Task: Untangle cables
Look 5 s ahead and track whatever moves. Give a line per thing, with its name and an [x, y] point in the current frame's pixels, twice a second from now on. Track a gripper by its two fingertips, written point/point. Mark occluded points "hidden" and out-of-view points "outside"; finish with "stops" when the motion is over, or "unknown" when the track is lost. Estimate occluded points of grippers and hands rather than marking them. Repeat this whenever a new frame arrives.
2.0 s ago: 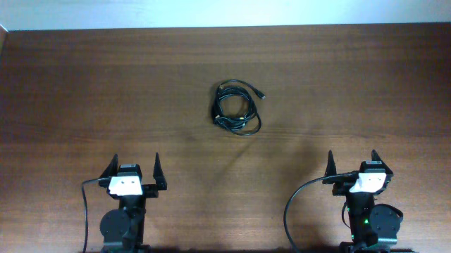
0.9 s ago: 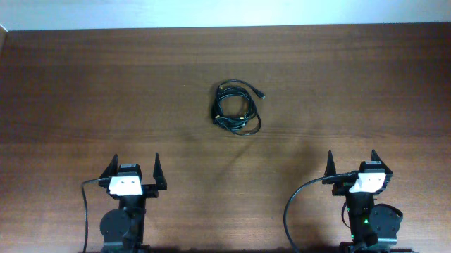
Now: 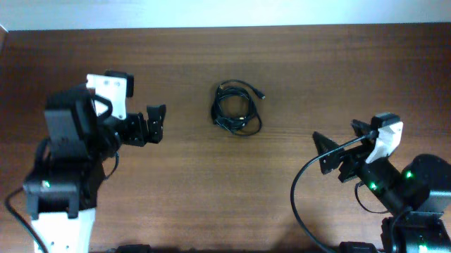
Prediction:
black cable with gold plugs: [237, 108] [237, 108] [237, 108] [237, 108] [237, 109] [237, 114] [241, 77] [228, 76] [223, 79] [221, 74] [224, 73]
long black cable: [235, 109] [235, 109] [235, 109] [235, 109] [235, 110] [234, 114] [237, 74] [225, 74] [220, 77] [218, 73] [222, 71]
thin black cable: [237, 111] [237, 111] [237, 111] [237, 111] [237, 113] [237, 121] [247, 87] [233, 86] [230, 89] [230, 85] [234, 85]
robot's left gripper: [121, 107]/[162, 110] [173, 77]/[212, 82] [188, 99]/[220, 99] [197, 105]/[228, 104] [213, 103]/[216, 103] [211, 106]/[220, 105] [218, 63]/[219, 63] [204, 57]/[204, 57] [202, 60]/[203, 60] [206, 54]/[207, 54] [211, 55]/[212, 55]
robot's right gripper: [316, 134]/[350, 122] [329, 111]/[367, 109] [332, 138]/[373, 136] [332, 140]/[372, 139] [332, 140]/[372, 139] [332, 141]/[372, 139] [330, 138]/[369, 137] [252, 156]/[268, 120] [247, 99]/[269, 60] [225, 107]/[242, 65] [225, 103]/[242, 60]

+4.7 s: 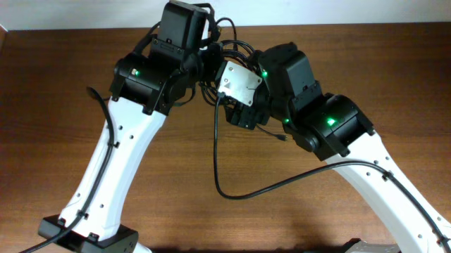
black cable with gold plugs: [226, 74] [223, 72] [220, 71] [218, 72] [216, 75] [230, 97] [227, 110] [225, 112] [225, 112] [224, 94] [205, 68]
long black cable: [223, 72] [220, 71] [217, 70] [215, 70] [214, 73] [228, 96] [225, 109] [223, 110] [223, 110] [221, 91] [202, 66]
thin black cable: [236, 86] [232, 84] [228, 83] [226, 83] [224, 86] [239, 111] [238, 121] [237, 122] [237, 122] [233, 105] [210, 78]
robot's left gripper: [211, 56]/[211, 56] [208, 54]/[209, 54] [207, 54]/[208, 54] [185, 50]/[186, 50] [188, 51]/[189, 51] [219, 80]/[220, 80] [203, 82]/[236, 83] [201, 59]/[233, 51] [215, 82]/[232, 64] [228, 78]/[228, 78] [149, 0]/[149, 0]
robot's right gripper: [227, 105]/[244, 64] [229, 100]/[246, 58] [231, 101]/[251, 58] [263, 72]/[296, 37] [277, 60]/[317, 35] [277, 62]/[317, 36] [278, 63]/[317, 37] [278, 68]/[317, 43] [280, 77]/[317, 52] [280, 78]/[317, 53] [271, 82]/[306, 57]

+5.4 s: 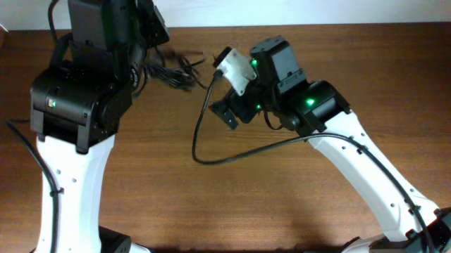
black cable with gold plugs: [174, 72] [160, 108] [171, 105] [210, 73] [300, 116] [291, 122] [283, 129] [276, 134] stops
long black cable: [169, 72] [153, 100] [161, 97] [174, 73] [134, 145] [136, 144] [138, 143] [140, 142] [143, 143] [145, 143] [147, 143]
thin black cable: [178, 74] [166, 120] [179, 111] [195, 91] [195, 154] [196, 156] [197, 157] stops
robot's left gripper: [135, 7]/[135, 7] [132, 11]/[132, 11] [133, 17]/[133, 17] [89, 28]/[89, 28] outside outside outside outside [2, 66]/[2, 66] [9, 70]/[9, 70] [12, 73]/[12, 73]
robot's right gripper: [212, 107]/[236, 77] [208, 120]/[213, 78] [182, 127]/[180, 103] [294, 43]/[294, 43] outside [342, 53]/[342, 53] [406, 107]/[416, 113] [287, 93]/[312, 75] [249, 137]/[257, 103] [224, 110]/[234, 78] [229, 158]/[225, 134]

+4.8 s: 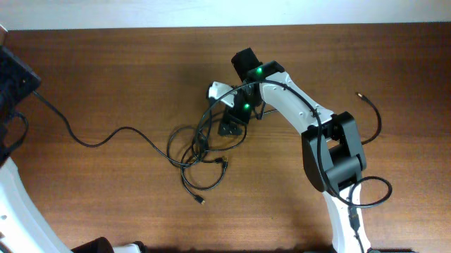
black cable with gold plugs: [276, 134] [276, 134] [276, 134] [276, 134] [276, 134] [276, 137] [261, 111] [259, 69] [335, 75] [394, 84] [401, 100]
long black cable: [147, 143] [147, 143] [147, 143] [152, 141] [160, 138] [162, 144] [167, 137] [173, 120] [175, 121] [182, 120] [186, 121]
thin black cable: [198, 159] [198, 159] [198, 159] [198, 159] [198, 159] [201, 164] [216, 148] [235, 118] stops
robot's left gripper: [10, 71]/[10, 71] [12, 74]/[12, 74] [13, 74]/[13, 74] [29, 68]/[29, 68] [60, 57]/[60, 57] [61, 57]/[61, 57] [62, 59]/[62, 59] [64, 62]/[64, 62] [71, 64]/[71, 64] [101, 61]/[101, 61] [99, 62]/[99, 62]
robot's right gripper: [220, 135]/[226, 111] [225, 145]/[216, 117] [225, 147]/[217, 121] [221, 133]/[214, 107] [223, 136]/[218, 113] [223, 131]/[223, 131] [217, 65]/[217, 65] outside outside outside outside

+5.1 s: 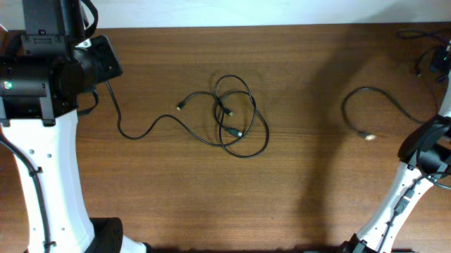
black cable with gold plugs: [395, 103] [388, 103] [388, 103] [388, 103] [388, 102] [395, 94] [407, 82] [419, 70] [420, 66] stops
robot's left gripper: [99, 62]/[99, 62] [99, 69]/[99, 69] [100, 78]/[100, 78] [100, 81]/[100, 81] stops
robot's right gripper: [446, 63]/[446, 63] [403, 41]/[435, 48] [397, 40]/[428, 62] [383, 93]/[386, 120] [381, 93]/[380, 116] [398, 99]/[398, 100] outside [412, 43]/[413, 43] [410, 37]/[428, 58] [419, 92]/[405, 115] [429, 101]/[429, 101]

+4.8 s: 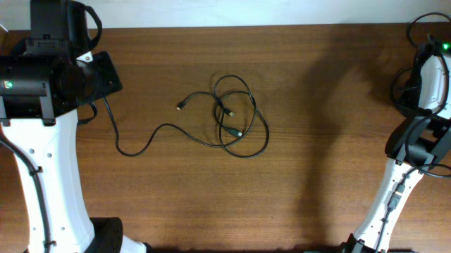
long black cable: [183, 127] [183, 127] [183, 127] [183, 127] [183, 127] [183, 127] [184, 127] [185, 111] [194, 83] [186, 118] [173, 157]
thin black cable: [235, 117] [235, 117] [235, 117] [235, 117] [235, 117] [235, 117] [237, 116] [247, 85] [301, 50] [351, 102] [367, 157]
robot's left gripper: [99, 82]/[99, 82] [99, 82]/[99, 82] [99, 81]/[99, 81] [98, 77]/[98, 77] [99, 81]/[99, 81] [99, 82]/[99, 82] [99, 82]/[99, 82] [99, 82]/[99, 82] [99, 82]/[99, 82] outside outside
robot's right gripper: [408, 117]/[408, 117] [430, 11]/[430, 11] [326, 41]/[348, 41] [252, 91]/[259, 74] [234, 95]/[239, 78] [236, 90]/[237, 88] [233, 89]/[243, 70] [238, 62]/[238, 62] outside outside outside

